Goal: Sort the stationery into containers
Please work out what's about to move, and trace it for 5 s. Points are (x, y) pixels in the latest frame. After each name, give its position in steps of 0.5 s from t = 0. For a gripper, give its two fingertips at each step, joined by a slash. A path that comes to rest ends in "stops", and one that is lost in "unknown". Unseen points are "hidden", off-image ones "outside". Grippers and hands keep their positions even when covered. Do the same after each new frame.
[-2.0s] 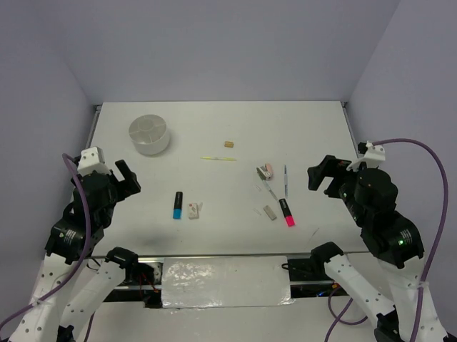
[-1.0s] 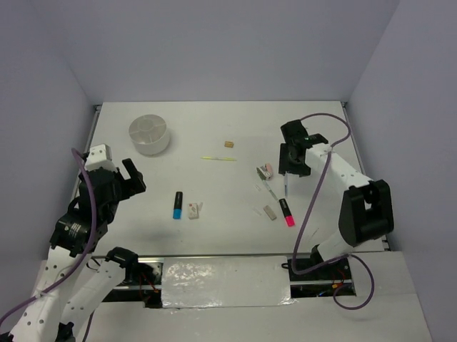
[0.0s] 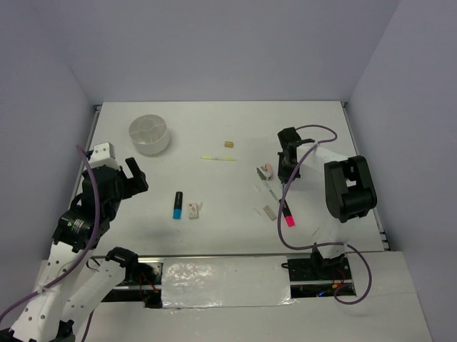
blue pen: (284, 181) (293, 160) (294, 168) (295, 169) (297, 170) (295, 170) (274, 178) (237, 190) (223, 191) (219, 187) (219, 183)
clear cap of blue pen: (201, 206) (201, 206) (201, 206) (201, 206) hidden hidden hidden (220, 141) (217, 152) stops
robot's left gripper: (116, 180)/(143, 173) (148, 170)/(172, 168) (200, 191)/(212, 193) (197, 197)/(208, 199) (197, 202)/(206, 204) (203, 205)/(203, 205) (212, 195)/(213, 196) (220, 140)/(221, 140) (217, 150)/(217, 150) stops
robot's right gripper: (284, 182)/(285, 182) (293, 162)/(294, 163) (294, 169)/(295, 170) (295, 171)/(296, 171) (296, 172)/(297, 172) (296, 172)/(297, 172) (273, 180)/(274, 180) (235, 194)/(235, 194) (222, 193)/(222, 192) (218, 189)/(219, 188) (218, 186)/(219, 186)

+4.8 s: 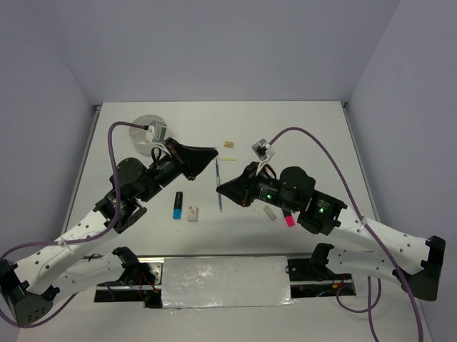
blue pen: (218, 185) (220, 181) (219, 175) (219, 174) (218, 179) (216, 181) (210, 172) (204, 168) (201, 171) (190, 155) hidden
clear cap of blue pen: (216, 152) (216, 154) (215, 152) (217, 152) (216, 157) hidden hidden hidden (192, 150) hidden hidden
robot's left gripper: (216, 150)/(216, 150) (217, 152)/(217, 152) (215, 155)/(220, 158) (219, 162)/(221, 163) (218, 161)/(226, 171) (212, 150)/(220, 157) (216, 151)/(216, 151) (201, 138)/(201, 138) (209, 153)/(211, 155) (200, 146)/(203, 146) (143, 103)/(145, 102)
robot's right gripper: (217, 187)/(218, 187) (218, 183)/(218, 183) (219, 179)/(219, 178) (216, 177)/(217, 176) (211, 181)/(212, 180) (209, 184)/(210, 182) (208, 179)/(209, 178) (198, 165)/(199, 163) (194, 177)/(195, 176) (204, 178)/(223, 162) (243, 172)/(262, 165)

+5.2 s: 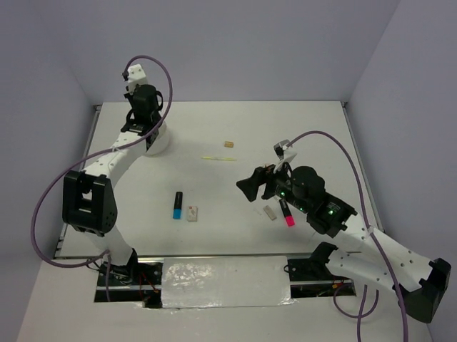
green pen: (269, 188) (269, 188) (269, 188) (269, 188) (269, 188) (269, 188) (269, 188) (270, 187) (269, 187) (269, 164) (288, 160)
robot's left gripper: (136, 96)/(139, 95) (132, 97)/(134, 96) (125, 109)/(144, 101) (118, 87)/(141, 75) (136, 159)/(159, 151) (138, 173)/(161, 168) (141, 173)/(164, 169) (142, 173)/(165, 170) (143, 173)/(166, 170) (146, 175)/(169, 171) (195, 180)/(217, 173)
robot's right gripper: (237, 182)/(256, 174) (231, 183)/(248, 173) (230, 183)/(247, 174) (242, 172)/(262, 168) (262, 175)/(272, 173) (269, 184)/(277, 181) (269, 186)/(276, 184) (268, 189)/(273, 188) (268, 189)/(270, 188) (267, 167)/(269, 166) (289, 165)/(291, 165)

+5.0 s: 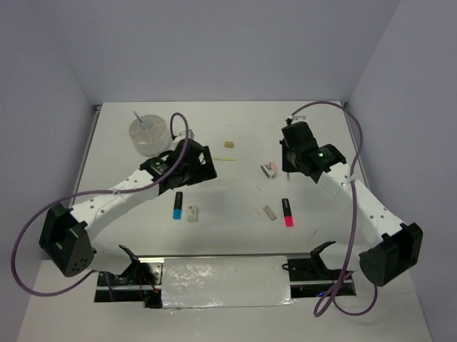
green pen: (287, 160) (305, 164) (306, 167) (305, 167) (304, 167) (300, 168) (291, 171) (289, 172) (287, 172) (273, 176) (236, 193)
clear cap of green pen: (258, 187) (258, 187) (258, 187) (258, 187) (258, 187) hidden hidden hidden hidden hidden (212, 144)
robot's left gripper: (191, 179)/(214, 173) (230, 181)/(247, 171) (244, 187)/(257, 179) (251, 186)/(259, 182) (253, 187)/(255, 186) (249, 187)/(251, 186) (229, 179)/(231, 179) (219, 194)/(221, 194) (220, 194)/(220, 194) (221, 163)/(221, 163) (212, 138)/(212, 138)
robot's right gripper: (287, 164)/(289, 164) (305, 167)/(307, 167) (306, 171)/(308, 172) (303, 172)/(305, 173) (304, 171)/(306, 171) (300, 172)/(302, 172) (289, 176)/(291, 176) (287, 177)/(289, 177) (286, 177)/(288, 177) (274, 180)/(275, 180) (236, 199)/(237, 199)

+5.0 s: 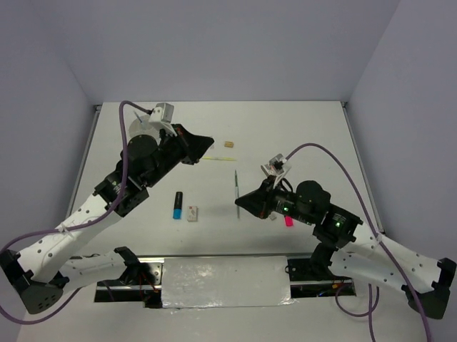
green pen: (237, 194) (222, 185) (217, 183) (216, 184) (215, 184) (215, 184) (214, 183) (214, 182) (214, 182) (215, 179) (216, 176)
robot's left gripper: (212, 138)/(212, 138) (213, 142)/(213, 142) (213, 144)/(213, 144) (213, 147)/(213, 147) (211, 147)/(211, 147) (211, 147)/(211, 147) (210, 147)/(210, 147) (209, 146)/(209, 146) (209, 146)/(209, 146) (211, 149)/(211, 149) (211, 150)/(214, 151)
robot's right gripper: (236, 199)/(237, 199) (221, 188)/(222, 188) (217, 189)/(218, 188) (215, 189)/(217, 188) (214, 190)/(215, 189) (214, 189)/(216, 188) (213, 188)/(215, 187) (213, 187)/(215, 186) (213, 187)/(215, 186) (214, 184)/(216, 183) (216, 179)/(217, 178)

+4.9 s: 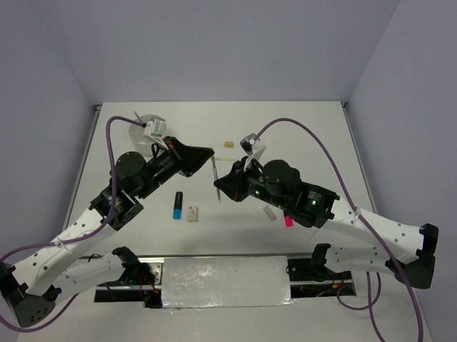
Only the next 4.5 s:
green pen: (216, 176) (216, 175) (217, 174) (216, 177) (214, 180) (212, 178) (209, 174) (207, 174) (187, 152) hidden
clear cap of green pen: (212, 153) (213, 152) (215, 151) hidden hidden hidden (202, 153) (202, 154) (182, 134) hidden
robot's left gripper: (212, 150)/(213, 151) (217, 157)/(218, 157) (221, 164)/(222, 165) (211, 149)/(219, 161) (214, 151)/(217, 155) (212, 156)/(213, 158) (210, 155)/(212, 158) (210, 165)/(212, 167) (192, 150)/(196, 151) (134, 107)/(137, 105)
robot's right gripper: (215, 181)/(217, 180) (214, 175)/(216, 174) (208, 179)/(209, 179) (205, 184)/(207, 183) (204, 186)/(205, 185) (205, 186)/(206, 185) (203, 185)/(205, 183) (197, 182)/(198, 180) (209, 189)/(227, 174) (233, 186)/(252, 174)

